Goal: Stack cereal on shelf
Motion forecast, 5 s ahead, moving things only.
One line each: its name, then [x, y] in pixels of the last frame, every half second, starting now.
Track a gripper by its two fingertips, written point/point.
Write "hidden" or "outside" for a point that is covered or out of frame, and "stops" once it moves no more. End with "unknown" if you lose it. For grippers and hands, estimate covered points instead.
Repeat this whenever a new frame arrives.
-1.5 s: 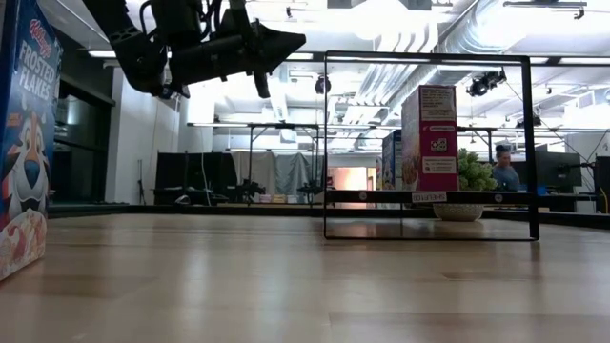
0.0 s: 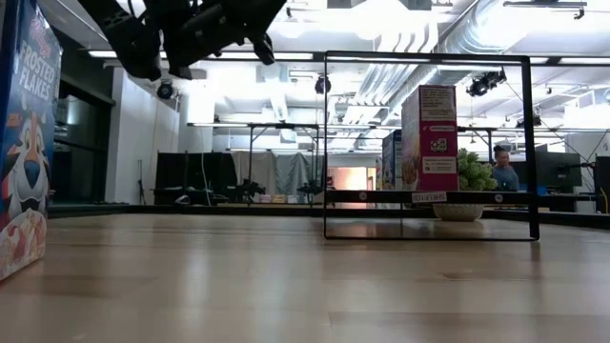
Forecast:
purple Raisin Bran cereal box: hidden hidden hidden [362, 19] [360, 65] [365, 111] [364, 129] [357, 141] stops
robot's left gripper: outside outside outside [289, 3]/[289, 3] [285, 25]/[285, 25] [286, 31]/[286, 31] [287, 36]/[287, 36] [287, 36]/[287, 36] [287, 44]/[287, 44] [286, 68]/[286, 68] [311, 121]/[311, 121]
robot's right gripper: outside outside outside [378, 1]/[387, 16] [363, 43]/[370, 54] [366, 96]/[366, 101] [365, 109]/[366, 115] [364, 107]/[366, 116] [374, 59]/[376, 73] [459, 34]/[458, 42] [463, 90]/[463, 90]

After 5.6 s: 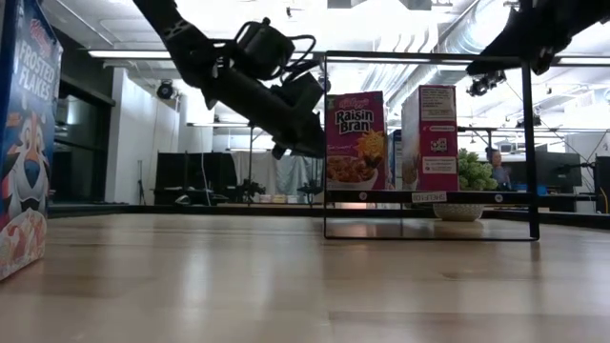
purple Raisin Bran cereal box: [356, 144] [356, 144] [367, 139] [372, 138] [378, 137] stops
robot's left gripper: [342, 158]/[342, 158] [340, 168]/[340, 168] [345, 168]/[345, 168] [351, 161]/[351, 161] [364, 141]/[364, 141] [341, 134]/[341, 134] [280, 70]/[280, 70] [246, 41]/[246, 41] [246, 44]/[246, 44] [246, 36]/[246, 36] [245, 10]/[244, 5]
robot's right gripper: [466, 73]/[466, 73] [477, 45]/[477, 45] [478, 45]/[478, 45] [478, 45]/[478, 45] [477, 45]/[477, 45] [477, 44]/[477, 44] [478, 44]/[478, 44] [474, 40]/[474, 40] [473, 35]/[473, 35] [471, 35]/[471, 35] [461, 33]/[461, 33]

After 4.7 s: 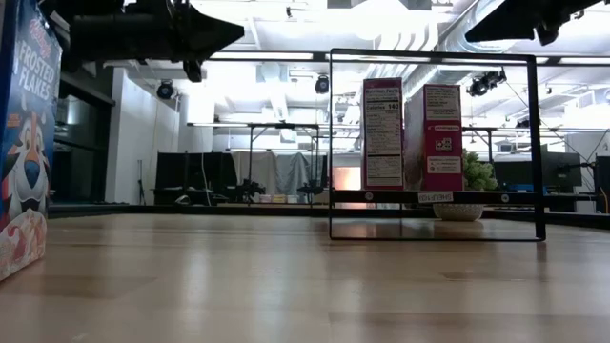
robot's left gripper: [245, 31]/[245, 31] outside outside outside outside outside outside outside outside outside outside
robot's right gripper: [465, 38]/[465, 38] [459, 27]/[459, 27] outside outside stops

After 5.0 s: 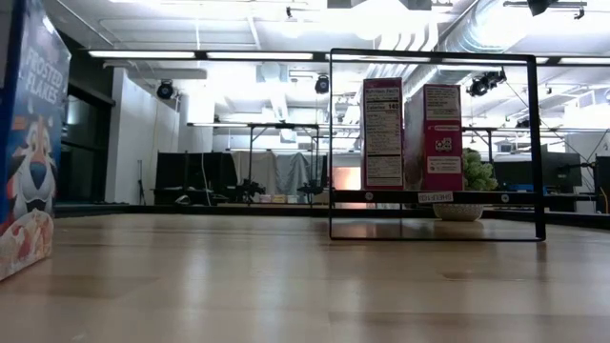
blue Frosted Flakes cereal box: [21, 136] [20, 135] [39, 123] [59, 111] [109, 87] [264, 46] [328, 105] [351, 146] [354, 149] [356, 152] [359, 155]
robot's left gripper: outside outside [60, 47]/outside [94, 119]/outside [146, 70]/[92, 66] [270, 44]/[267, 44] [327, 101]/[332, 97] [344, 141]/[351, 137] [348, 146]/[354, 142] [351, 148]/[358, 144] [353, 151]/[362, 147]

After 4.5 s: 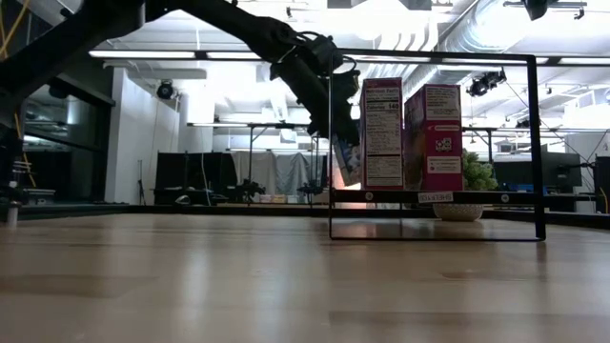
blue Frosted Flakes cereal box: [356, 152] [359, 155] [363, 159] [367, 163] stops
robot's left gripper: [351, 148]/[358, 144] [353, 151]/[362, 147] [344, 137]/[352, 132] [346, 137]/[347, 136] [364, 115]/[364, 115] [362, 111]/[362, 111] [348, 98]/[348, 98] [354, 125]/[354, 125] [353, 139]/[353, 139] [360, 146]/[360, 146] [349, 154]/[349, 154]

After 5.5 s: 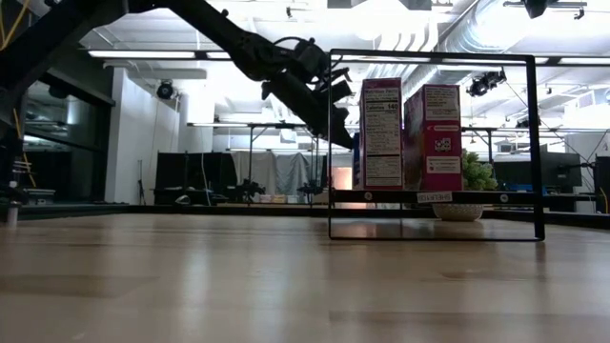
robot's right gripper: outside outside outside outside outside outside outside outside [452, 1]/[452, 1] [398, 68]/[398, 68] [374, 126]/[374, 126]

